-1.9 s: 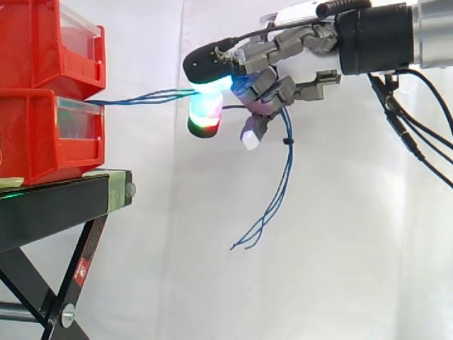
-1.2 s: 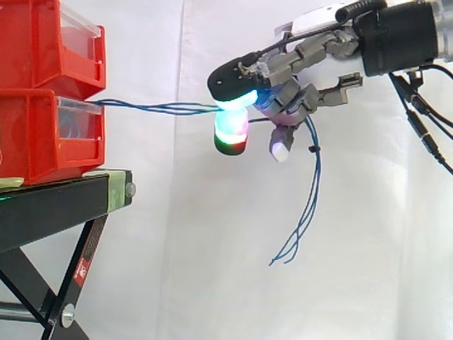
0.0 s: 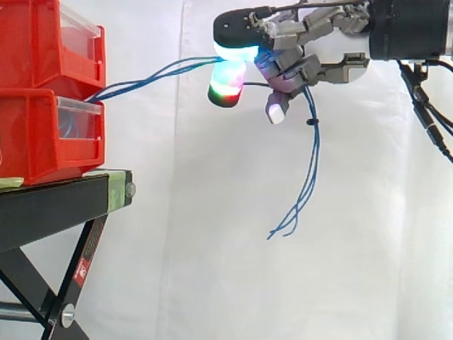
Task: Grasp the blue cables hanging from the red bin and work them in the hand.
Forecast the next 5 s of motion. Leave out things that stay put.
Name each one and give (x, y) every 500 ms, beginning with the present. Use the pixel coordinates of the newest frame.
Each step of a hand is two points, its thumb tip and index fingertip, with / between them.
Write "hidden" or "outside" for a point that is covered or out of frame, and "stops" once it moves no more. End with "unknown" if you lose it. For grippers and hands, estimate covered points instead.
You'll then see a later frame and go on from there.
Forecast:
blue cable bundle: (238, 116) (239, 115) (237, 117) (239, 116) (240, 116) (242, 115) (241, 109) (243, 107) (244, 110) (243, 111) (241, 112)
five-fingered robot hand: (227, 76)/(228, 48) (229, 75)/(232, 37) (229, 79)/(227, 55) (228, 80)/(226, 54) (227, 80)/(225, 52) (226, 80)/(224, 51) (221, 75)/(223, 38) (218, 72)/(221, 37) (219, 76)/(218, 47) (216, 80)/(216, 52) (213, 79)/(217, 52)

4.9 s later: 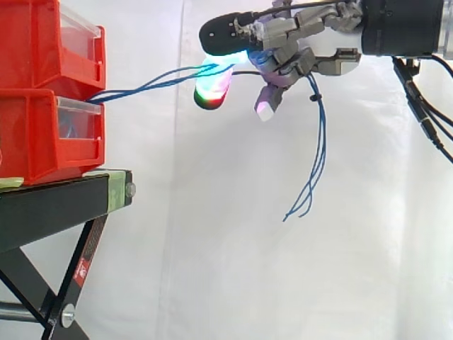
blue cable bundle: (242, 112) (237, 114) (233, 127) (233, 123) (227, 124) (220, 127) (217, 127) (217, 127) (223, 127) stops
five-fingered robot hand: (213, 79)/(216, 53) (211, 79)/(222, 47) (222, 97)/(230, 61) (219, 89)/(225, 50) (213, 88)/(215, 53) (207, 89)/(203, 60) (205, 87)/(200, 57) (210, 90)/(203, 61) (204, 94)/(198, 68) (198, 96)/(197, 70) (204, 97)/(200, 69)

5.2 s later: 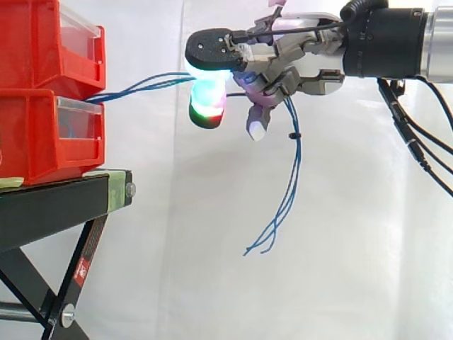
blue cable bundle: (222, 130) (223, 133) (225, 131) (225, 124) (227, 117) (226, 115) (228, 119) (225, 121) (224, 118) (229, 114) (232, 114)
five-fingered robot hand: (208, 98)/(201, 69) (213, 103)/(205, 74) (217, 103)/(209, 74) (217, 93)/(209, 65) (209, 85)/(198, 61) (200, 84)/(193, 59) (200, 90)/(194, 65) (201, 90)/(197, 68) (201, 86)/(200, 64) (199, 80)/(206, 57) (198, 79)/(207, 55)

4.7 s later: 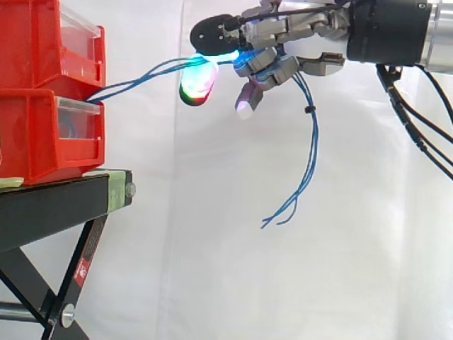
blue cable bundle: (234, 113) (231, 114) (228, 113) (226, 113) (225, 113) (221, 114) (229, 115) (224, 117) (221, 113) stops
five-fingered robot hand: (198, 78)/(208, 53) (198, 79)/(207, 56) (197, 81)/(206, 59) (198, 81)/(206, 60) (198, 80)/(208, 59) (199, 80)/(208, 62) (199, 81)/(208, 63) (196, 77)/(210, 52) (193, 65)/(210, 41) (192, 56)/(214, 46) (190, 52)/(223, 74)

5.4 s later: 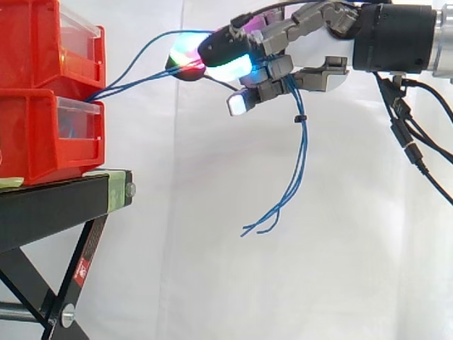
blue cable bundle: (222, 111) (222, 112) (225, 115) (225, 117) (224, 119) (223, 118) (222, 118) (223, 120) (227, 127) (231, 134) (231, 134)
five-fingered robot hand: (190, 51)/(221, 67) (194, 51)/(222, 12) (203, 55)/(228, 12) (208, 57)/(229, 15) (213, 58)/(230, 17) (212, 58)/(226, 22) (210, 58)/(222, 28) (210, 62)/(221, 34) (214, 72)/(224, 44) (217, 81)/(226, 53) (217, 81)/(226, 53)

